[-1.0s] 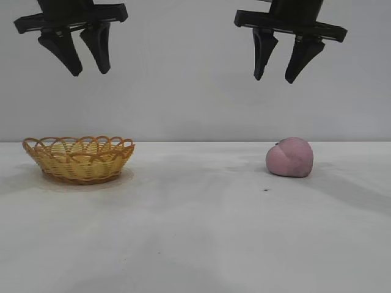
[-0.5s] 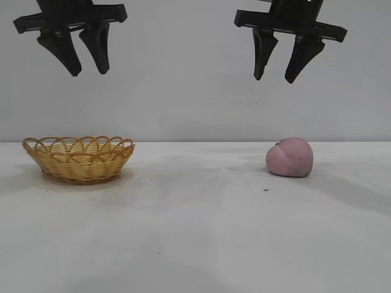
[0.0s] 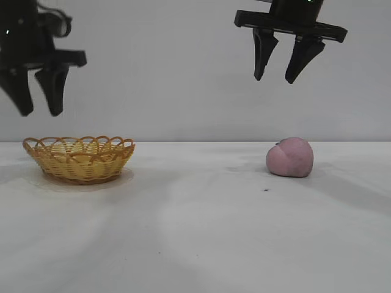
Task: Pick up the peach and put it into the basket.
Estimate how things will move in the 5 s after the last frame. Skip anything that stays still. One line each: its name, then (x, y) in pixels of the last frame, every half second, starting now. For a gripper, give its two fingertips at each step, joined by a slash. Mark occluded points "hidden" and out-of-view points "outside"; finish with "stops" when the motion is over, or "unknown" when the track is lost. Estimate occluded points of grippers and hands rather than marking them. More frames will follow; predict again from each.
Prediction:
yellow woven basket: (79, 159) (85, 157) (154, 114) (174, 148) (175, 165) (175, 173) stops
robot's left gripper: (37, 119)/(58, 119) (43, 166)/(51, 166) (108, 122)/(108, 122) (122, 170)/(125, 168) (108, 175)/(126, 162) (56, 92)/(74, 87) outside outside stops
robot's right gripper: (260, 85)/(281, 88) (259, 86)/(281, 88) (260, 86)/(281, 89) (260, 87)/(282, 90) (259, 87)/(281, 90) (258, 87)/(280, 90) (256, 86)/(277, 90) (256, 87)/(277, 91) (256, 88)/(277, 91) (260, 94)/(281, 97) (287, 167)/(296, 167)

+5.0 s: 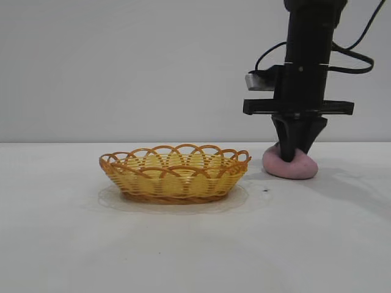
pink plush peach: (290, 162) (199, 102) (172, 159) (173, 162) stops
robot's right gripper: (288, 171)/(294, 171) (186, 77)/(186, 77) (169, 157)/(173, 157) (229, 81)/(256, 80) (344, 119)/(371, 118) outside outside stops

